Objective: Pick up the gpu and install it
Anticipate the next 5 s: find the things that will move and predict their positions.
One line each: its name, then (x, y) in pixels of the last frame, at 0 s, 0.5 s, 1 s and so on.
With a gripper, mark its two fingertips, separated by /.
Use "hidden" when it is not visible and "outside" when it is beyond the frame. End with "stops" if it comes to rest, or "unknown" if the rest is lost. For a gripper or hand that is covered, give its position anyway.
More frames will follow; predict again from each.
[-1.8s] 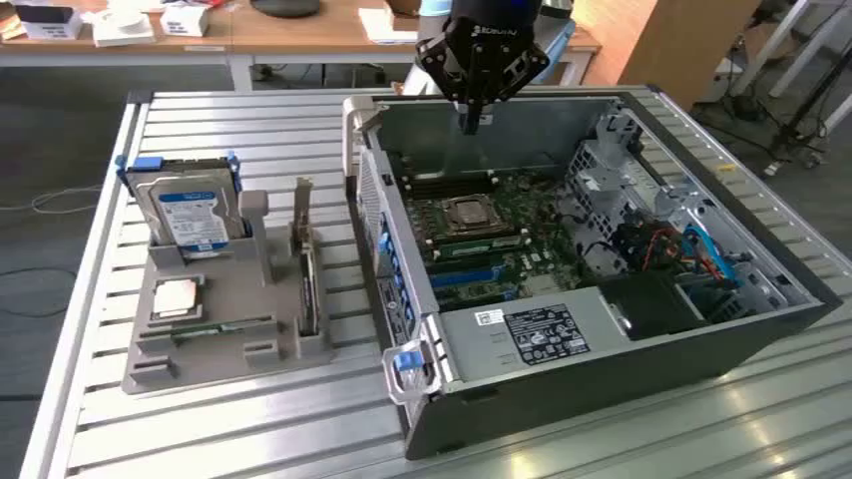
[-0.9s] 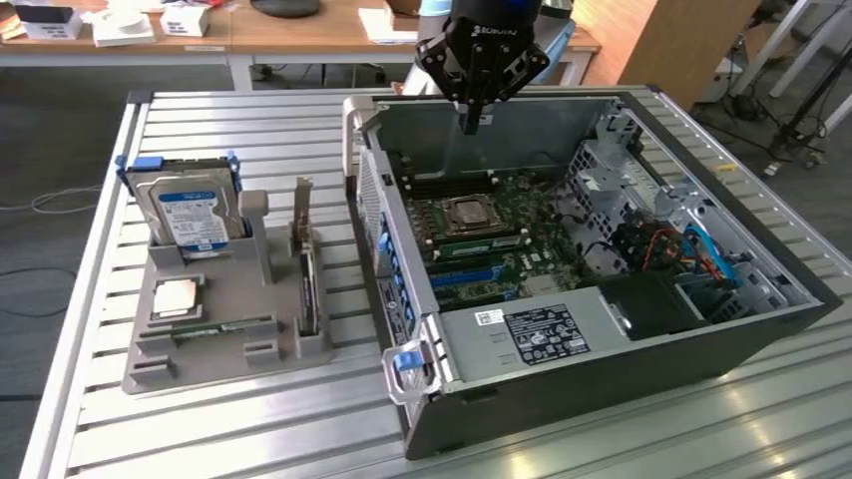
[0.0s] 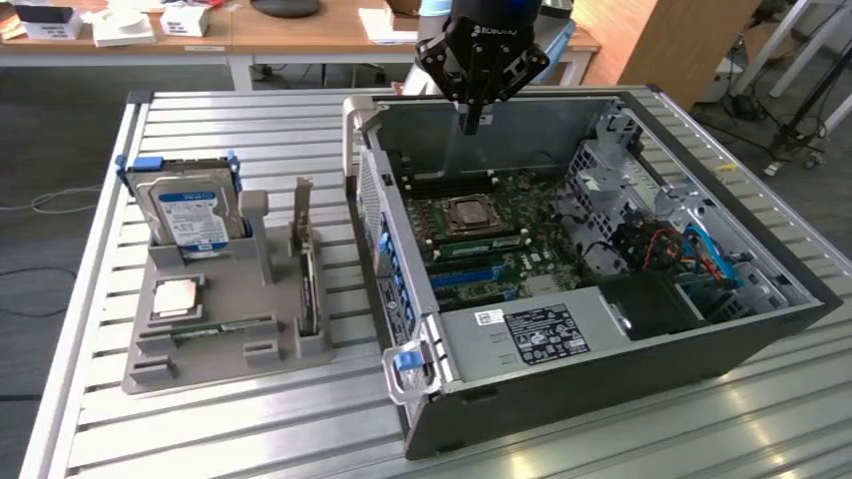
robot gripper: (466, 133)/(474, 133) (459, 134)/(467, 134) (451, 135)/(459, 135) (440, 136)/(448, 136) (429, 137)/(437, 137) (418, 138)/(426, 138) (402, 140)/(410, 140) (386, 141)/(394, 141) (371, 142)/(379, 142) (355, 143)/(363, 143) (339, 144)/(347, 144)

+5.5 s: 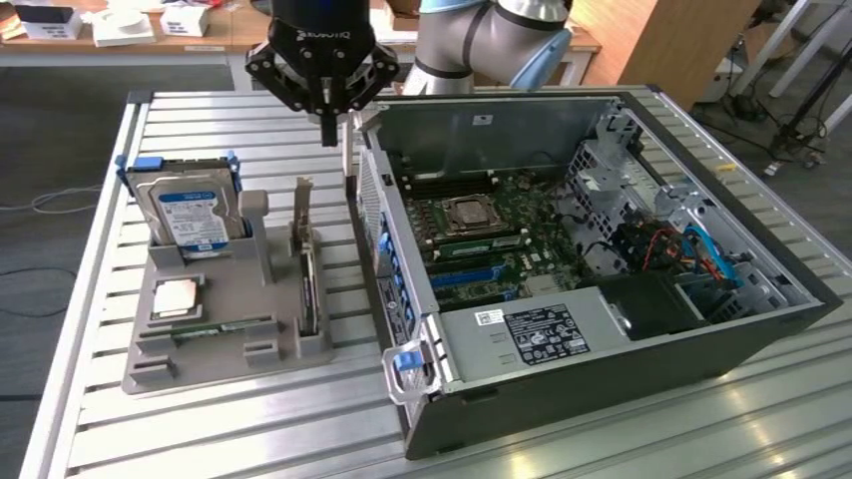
robot gripper: (325, 145)/(334, 145) (316, 146)/(326, 146) (311, 146)/(321, 146) (310, 149)/(320, 149) (307, 154)/(317, 154) (305, 162)/(314, 162) (303, 167)/(312, 167) (301, 168)/(311, 168) stops

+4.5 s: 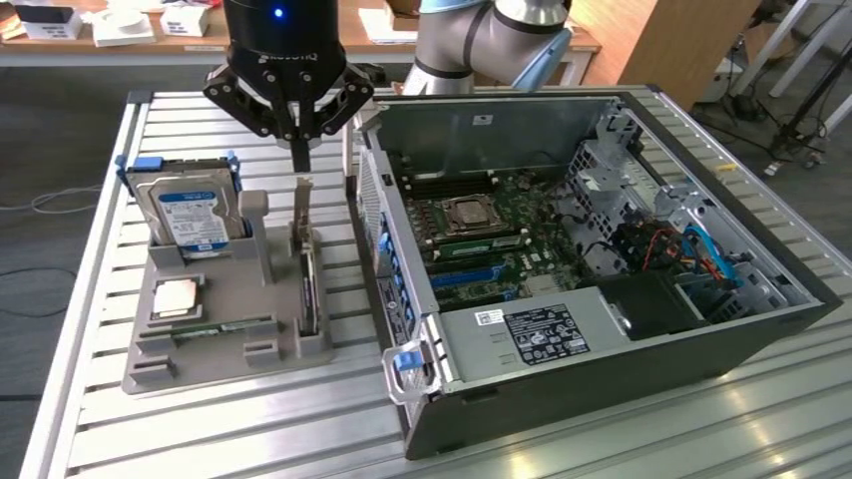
robot gripper: (297, 170)/(307, 170) (297, 170)/(307, 170) (297, 170)/(307, 170) (295, 170)/(309, 170) (286, 170)/(318, 169) (282, 173)/(322, 172) (283, 178)/(322, 177) (283, 184)/(322, 182) (284, 189)/(322, 188) (285, 196)/(323, 194) (286, 202)/(323, 201)

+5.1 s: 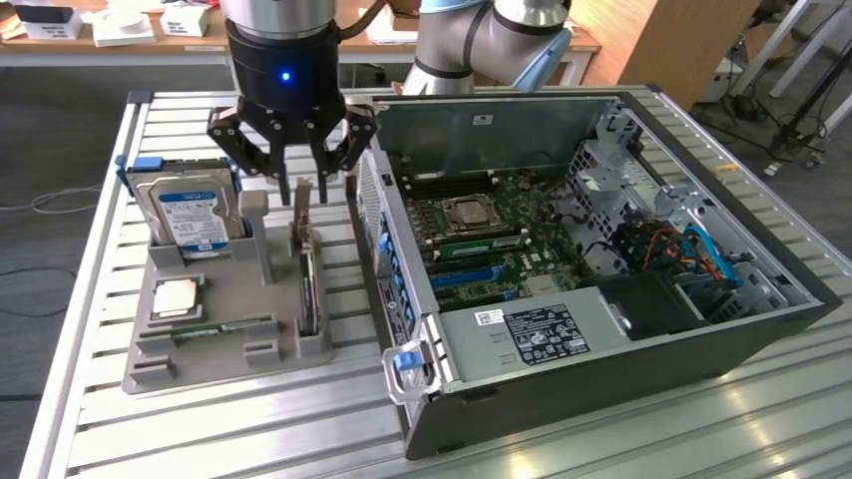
robot gripper: (286, 204)/(324, 202) (287, 208)/(324, 207) (288, 213)/(324, 211) (288, 218)/(325, 216) (288, 223)/(325, 221) (289, 229)/(325, 226) (290, 234)/(325, 232) (290, 239)/(325, 236) (290, 242)/(325, 240) stops

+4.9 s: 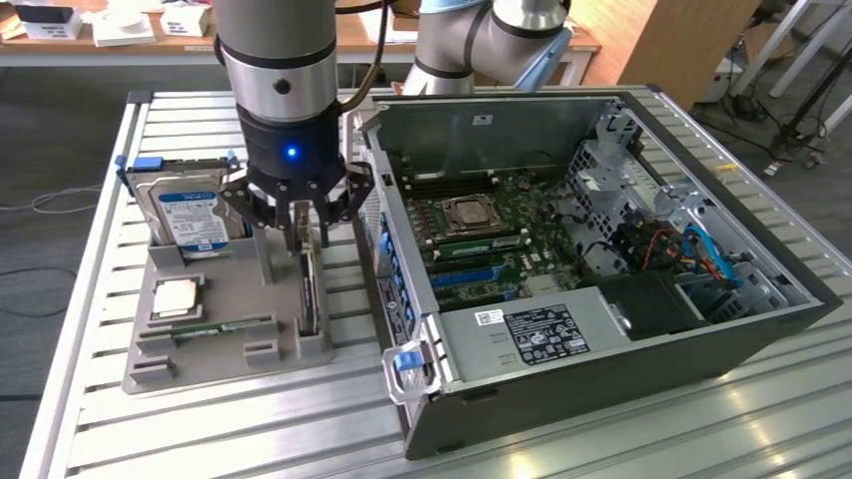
robot gripper: (290, 249)/(325, 246) (287, 249)/(328, 246) (287, 250)/(329, 247) (288, 251)/(329, 249) (289, 257)/(330, 255) (289, 262)/(330, 258) (288, 265)/(329, 261) (285, 266)/(327, 262) (285, 268)/(326, 264) stops

